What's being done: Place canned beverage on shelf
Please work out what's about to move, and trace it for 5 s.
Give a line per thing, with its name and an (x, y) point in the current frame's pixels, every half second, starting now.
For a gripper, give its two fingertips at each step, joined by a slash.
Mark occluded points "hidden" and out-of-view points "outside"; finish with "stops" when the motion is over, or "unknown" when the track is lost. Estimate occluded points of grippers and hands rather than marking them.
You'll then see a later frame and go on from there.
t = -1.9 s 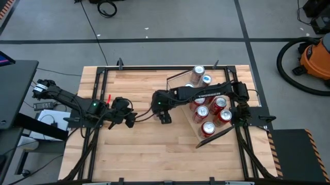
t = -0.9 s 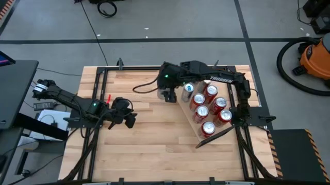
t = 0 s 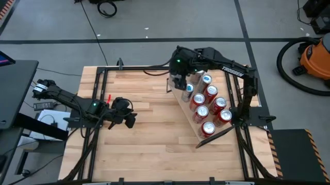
silver beverage can: (174, 81) (178, 81) (178, 82) (178, 81) (178, 81) (177, 80) (178, 81) stops
robot's left gripper: (133, 110)/(137, 114) (134, 110)/(137, 114) (134, 112)/(137, 116) (134, 112)/(137, 116) (134, 112)/(138, 116) (134, 112)/(138, 116) (135, 112)/(138, 116) (137, 118)/(140, 121) (139, 115)/(141, 119) (145, 108)/(147, 111) (145, 106)/(148, 109)
robot's right gripper: (173, 80)/(175, 69) (177, 82)/(179, 71) (176, 83)/(179, 72) (178, 80)/(181, 68) (170, 77)/(174, 65) (169, 82)/(173, 70) (173, 81)/(177, 69) (167, 80)/(171, 68) (162, 92)/(163, 79) (164, 83)/(168, 70) (170, 72)/(178, 62)

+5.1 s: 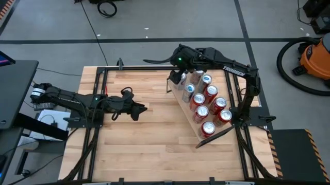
robot's left gripper: (145, 106)/(148, 109) (145, 106)/(148, 109) (145, 107)/(148, 110) (145, 107)/(148, 110) (145, 107)/(148, 110) (145, 107)/(147, 110) (144, 109)/(146, 112) (143, 106)/(144, 111) (134, 101)/(136, 105) (131, 100)/(131, 103) (131, 102)/(131, 104)
robot's right gripper: (171, 73)/(178, 63) (173, 78)/(179, 68) (176, 84)/(179, 73) (178, 87)/(179, 75) (177, 86)/(179, 74) (178, 83)/(181, 71) (176, 80)/(180, 67) (184, 75)/(190, 62) (195, 77)/(201, 67) (207, 78)/(210, 70) (216, 78)/(218, 73)

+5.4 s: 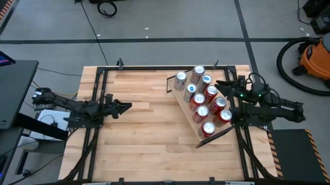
robot's left gripper: (132, 104)/(132, 106) (131, 105)/(131, 107) (131, 108)/(132, 110) (132, 109)/(132, 111) (132, 111)/(132, 113) (132, 112)/(132, 114) (132, 111)/(131, 113) (131, 111)/(132, 116) stops
robot's right gripper: (214, 84)/(216, 80) (217, 85)/(220, 81) (219, 81)/(224, 79) (217, 84)/(223, 83) (215, 82)/(218, 84) (217, 81)/(220, 85) (216, 81)/(218, 85) stops

